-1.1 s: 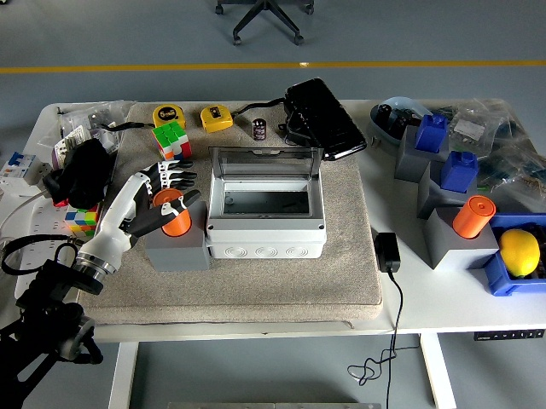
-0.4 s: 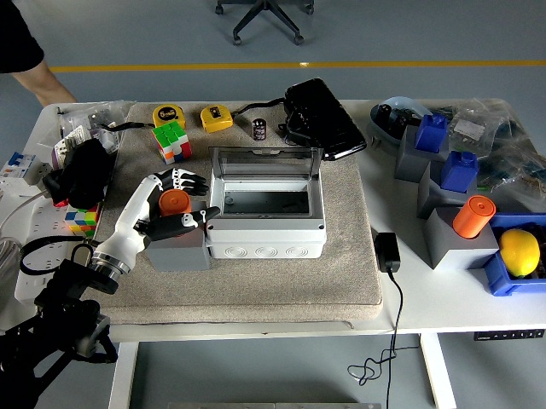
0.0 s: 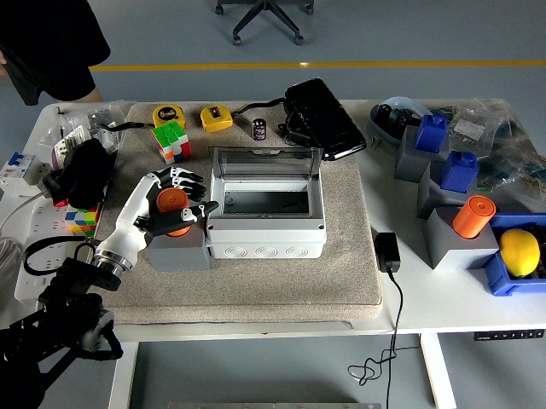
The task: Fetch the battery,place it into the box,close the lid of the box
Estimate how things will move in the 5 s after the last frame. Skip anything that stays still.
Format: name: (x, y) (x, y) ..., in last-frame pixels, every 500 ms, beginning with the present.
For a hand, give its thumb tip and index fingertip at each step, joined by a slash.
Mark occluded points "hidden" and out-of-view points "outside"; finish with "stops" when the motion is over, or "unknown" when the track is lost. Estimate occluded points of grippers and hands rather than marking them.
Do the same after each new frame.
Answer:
orange cylindrical battery: (174, 212) (172, 211) (175, 209) (205, 185) (261, 189) (286, 198) (285, 193) (280, 204) (278, 210) stops
white and black robot hand: (217, 204)/(204, 192) (213, 202)/(195, 207) (214, 191)/(198, 200) (250, 184)/(229, 182) (310, 216)/(289, 190) (333, 229)/(316, 192) (337, 219)/(313, 188) (338, 224)/(312, 196) (345, 221)/(334, 178) (382, 154)/(363, 114) (315, 148)/(293, 110)
human hand with bead bracelet on the left: (5, 62)/(3, 75) (67, 94)/(65, 105) (102, 95)/(96, 105) (146, 82)/(146, 88) (152, 87)/(154, 93) (151, 94)/(153, 102) (148, 95)/(149, 104) stops
human hand with watch on the right: outside (195, 3)/(200, 5) (244, 49)/(250, 61) (256, 105)/(264, 119) (255, 140)/(265, 155) (254, 145)/(263, 163) (254, 146)/(263, 162) (254, 146)/(263, 165) (253, 145)/(263, 166) (250, 141)/(258, 163) (248, 141)/(254, 166)

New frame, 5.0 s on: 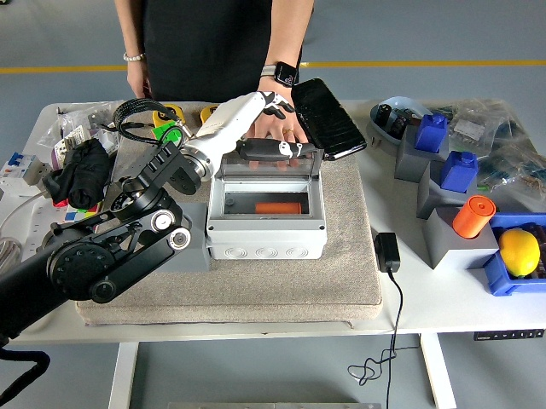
transparent hinged box lid: (266, 163) (266, 178) (266, 196) stops
white and black robot hand: (315, 148)/(293, 110) (302, 186)/(278, 165) (279, 159)/(264, 149) (192, 68)/(198, 74) (87, 32)/(111, 48) (66, 31)/(89, 48) (66, 34)/(88, 50) (65, 32)/(87, 48) (63, 29)/(86, 46) stops
human hand with watch on the right: (248, 141)/(254, 166) (248, 134)/(253, 160) (243, 131)/(251, 148) (233, 127)/(250, 129) outside outside outside outside outside outside outside

